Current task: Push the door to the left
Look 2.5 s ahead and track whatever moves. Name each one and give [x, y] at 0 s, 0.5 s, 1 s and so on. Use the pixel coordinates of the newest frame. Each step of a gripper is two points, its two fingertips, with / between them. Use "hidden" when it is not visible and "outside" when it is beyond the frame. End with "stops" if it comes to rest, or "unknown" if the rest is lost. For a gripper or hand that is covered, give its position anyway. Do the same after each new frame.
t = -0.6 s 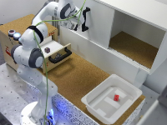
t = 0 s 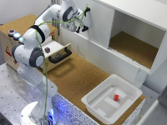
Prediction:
white sliding door with black handle: [93, 21] [93, 21] [93, 21] [93, 21] [92, 20] [89, 19]
gripper: [82, 25]/[74, 22] [84, 25]/[76, 21] [85, 24]/[78, 21] [85, 23]/[81, 21] [83, 22]/[81, 21] [80, 21]/[78, 20]

